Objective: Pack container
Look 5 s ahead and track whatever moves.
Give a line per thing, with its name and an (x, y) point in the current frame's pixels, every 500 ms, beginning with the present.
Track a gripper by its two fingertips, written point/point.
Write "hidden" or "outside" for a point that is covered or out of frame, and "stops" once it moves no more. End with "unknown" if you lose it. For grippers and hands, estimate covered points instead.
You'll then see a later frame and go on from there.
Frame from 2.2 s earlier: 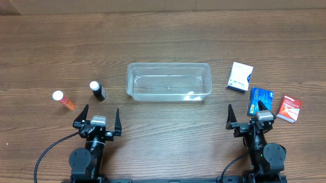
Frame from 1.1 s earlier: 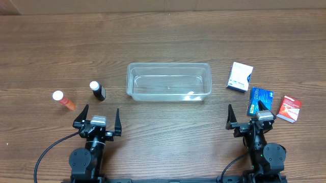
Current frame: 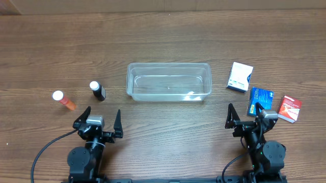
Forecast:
robot's left gripper: (90, 108)/(118, 111) (85, 96)/(114, 97) (83, 91)/(112, 90) (77, 90)/(102, 83) (81, 92)/(105, 86) (87, 92)/(106, 88) (92, 96)/(101, 94) (90, 94)/(102, 91) (92, 89)/(100, 87) (91, 86)/(97, 85) (120, 45)/(127, 45)
robot's right gripper: (231, 105)/(256, 104) (231, 86)/(257, 89) (231, 81)/(257, 85) (235, 79)/(261, 86) (235, 80)/(260, 86) (235, 83)/(260, 90) stops

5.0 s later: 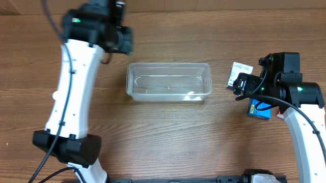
dark bottle with white cap: hidden hidden (141, 80) (136, 77) (131, 76) stops
robot's left gripper: (120, 45)/(127, 45) (138, 65)/(145, 65) (137, 73)/(143, 73) (128, 72)/(146, 71) (122, 64)/(148, 62) (52, 65)/(84, 51) (34, 116)/(60, 95) (46, 109)/(67, 92) (56, 106)/(77, 91) (61, 103)/(75, 93) (65, 103)/(72, 97)

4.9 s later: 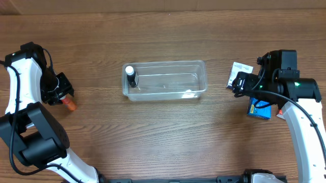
orange tube with white cap: (65, 100) (70, 95) (81, 76) hidden (133, 86) (132, 87) stops
robot's left gripper: (64, 103)/(73, 96) (67, 103)/(71, 100) (91, 67)/(96, 65) (126, 77)/(131, 77) (132, 86)/(137, 86) (128, 90)/(140, 90) (119, 77)/(145, 75) (80, 55)/(111, 48) (60, 61)/(89, 49) stops
robot's right gripper: (233, 84)/(259, 91) (233, 84)/(259, 91) (233, 84)/(258, 91) (233, 85)/(258, 91) (233, 85)/(258, 92) (233, 85)/(258, 92) (233, 85)/(258, 92) (241, 62)/(268, 72) (234, 63)/(256, 71) (232, 73)/(254, 80) (231, 75)/(250, 81)

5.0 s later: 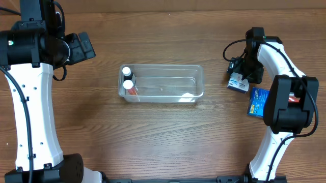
white box: (240, 78) (240, 78) (241, 79) (241, 79) (241, 79) (241, 78) (239, 70) (220, 68) (191, 75) (187, 80) (185, 85)
robot's right gripper: (231, 75)/(250, 81) (232, 77)/(250, 83) (243, 48)/(268, 56) (234, 65)/(257, 72) (231, 75)/(253, 82) (232, 79)/(248, 85) (231, 82)/(246, 86) (207, 66)/(226, 66) (181, 78)/(199, 76) (179, 80)/(200, 78) (180, 78)/(204, 75)

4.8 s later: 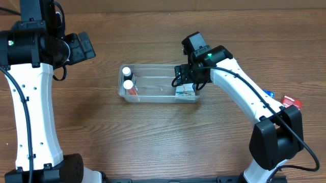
robot's right gripper: (179, 80)/(200, 77) (225, 45)/(253, 53) (251, 89)/(274, 99) (248, 95)/(271, 103) (250, 98)/(268, 104) (247, 97)/(269, 105) (250, 90)/(274, 98) (251, 92)/(275, 99) (248, 98)/(272, 105) (248, 101)/(271, 108) (247, 101)/(270, 109)

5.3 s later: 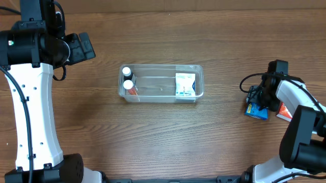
blue box: (258, 104) (254, 97) (228, 66) (168, 73) (165, 80) (164, 84) stops
robot's right gripper: (250, 101)/(265, 106) (249, 101)/(263, 106) (213, 56)/(230, 56) (158, 74)/(174, 73) (158, 80)/(173, 80) (154, 81)/(176, 80) (158, 81)/(182, 80) (271, 43)/(296, 61) (288, 89)/(309, 105) (277, 99)/(298, 113) (277, 101)/(296, 115)

